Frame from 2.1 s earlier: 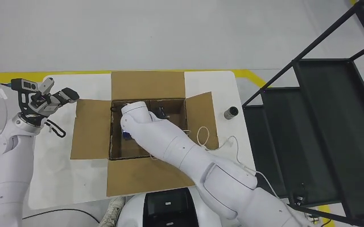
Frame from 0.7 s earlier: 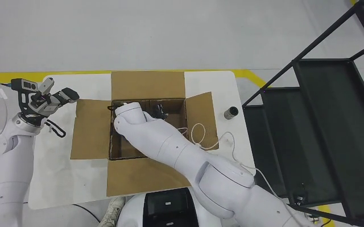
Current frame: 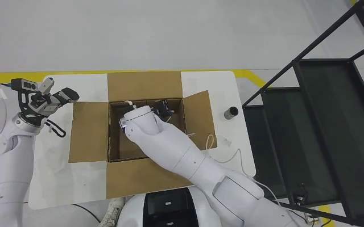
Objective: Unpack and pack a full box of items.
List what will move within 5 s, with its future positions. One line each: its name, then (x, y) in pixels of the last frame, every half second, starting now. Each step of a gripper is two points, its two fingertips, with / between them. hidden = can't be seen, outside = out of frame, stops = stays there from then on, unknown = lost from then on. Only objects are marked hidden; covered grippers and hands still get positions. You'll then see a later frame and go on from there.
blue spray can with red cap: (142, 117) (143, 117) (143, 118) (140, 117) (145, 111) (150, 107) (151, 103) (150, 97) (150, 97) (156, 103) (175, 108)
robot's right gripper: (137, 113)/(143, 127) (137, 114)/(143, 128) (138, 113)/(145, 127) (134, 114)/(141, 128) (135, 102)/(145, 115) (145, 104)/(156, 115) (141, 98)/(154, 104) (144, 99)/(156, 103) (143, 102)/(154, 98) (152, 112)/(159, 104) (151, 116)/(158, 107)

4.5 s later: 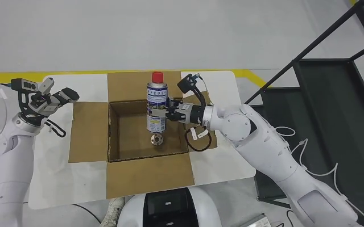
blue spray can with red cap: (156, 103) (175, 108) (193, 112) (216, 116) (241, 120) (250, 122) (247, 124) (245, 125) (243, 125) stops
robot's right gripper: (152, 112)/(159, 104) (151, 116)/(158, 107) (183, 125)/(182, 110) (233, 122)/(236, 108) (244, 125)/(253, 118) (243, 125)/(252, 118) (246, 126)/(257, 123) (238, 125)/(250, 123) (234, 126)/(246, 124) (233, 127)/(246, 124) (232, 136)/(258, 128)

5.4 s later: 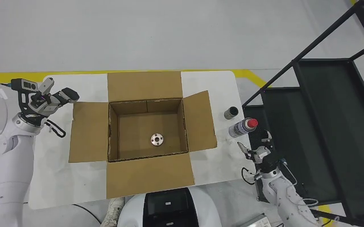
robot's right gripper: (237, 143)/(264, 129) (229, 138)/(258, 112) (221, 140)/(246, 111) (200, 152)/(218, 111) (171, 144)/(179, 103) (167, 143)/(174, 103) (167, 143)/(174, 103) (167, 143)/(174, 103) (167, 143)/(174, 103) (161, 145)/(160, 109) (155, 149)/(153, 118)

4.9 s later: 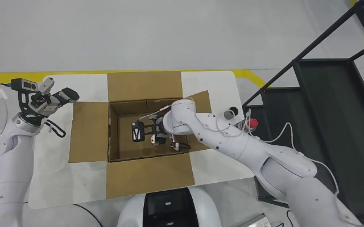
round metal flange: (157, 140) (157, 140) (157, 140) (157, 140) (156, 140) hidden hidden hidden hidden (155, 131) (204, 138)
robot's right gripper: (155, 149)/(153, 117) (155, 149)/(153, 118) (156, 155)/(155, 125) (155, 155)/(155, 127) (155, 150)/(155, 132) (150, 141)/(150, 130) (149, 141)/(149, 129) (149, 141)/(149, 128) (149, 141)/(149, 128) (147, 141)/(147, 127) (195, 142)/(199, 127)

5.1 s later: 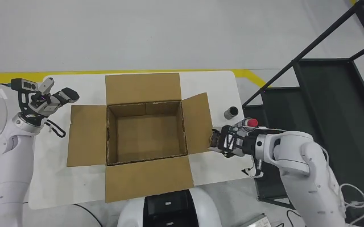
round metal flange: (216, 140) (233, 145) (235, 151) (237, 159) (232, 158) (230, 158) (230, 158) (230, 158) (230, 158) (230, 158) (235, 154)
robot's right gripper: (208, 147)/(211, 132) (226, 152)/(230, 137) (229, 152)/(234, 139) (228, 169)/(232, 158) (227, 164)/(233, 155) (226, 162)/(231, 153) (224, 172)/(237, 148) (235, 178)/(247, 153) (224, 172)/(237, 147) (223, 170)/(236, 148) (229, 161)/(235, 152)

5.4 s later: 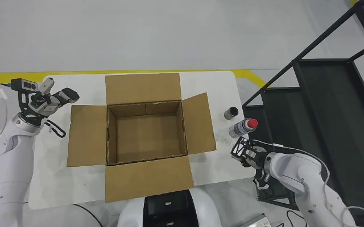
round metal flange: (239, 151) (222, 140) hidden hidden (158, 124) hidden (149, 133) (148, 133) (146, 132) (155, 135) (160, 137)
robot's right gripper: (232, 155)/(238, 144) (220, 140)/(226, 125) (193, 136)/(197, 121) (193, 136)/(197, 121) (167, 130)/(166, 115) (150, 138)/(150, 126) (150, 140)/(151, 128) (146, 139)/(147, 128) (146, 139)/(147, 127) (154, 142)/(157, 131) (160, 144)/(162, 133)

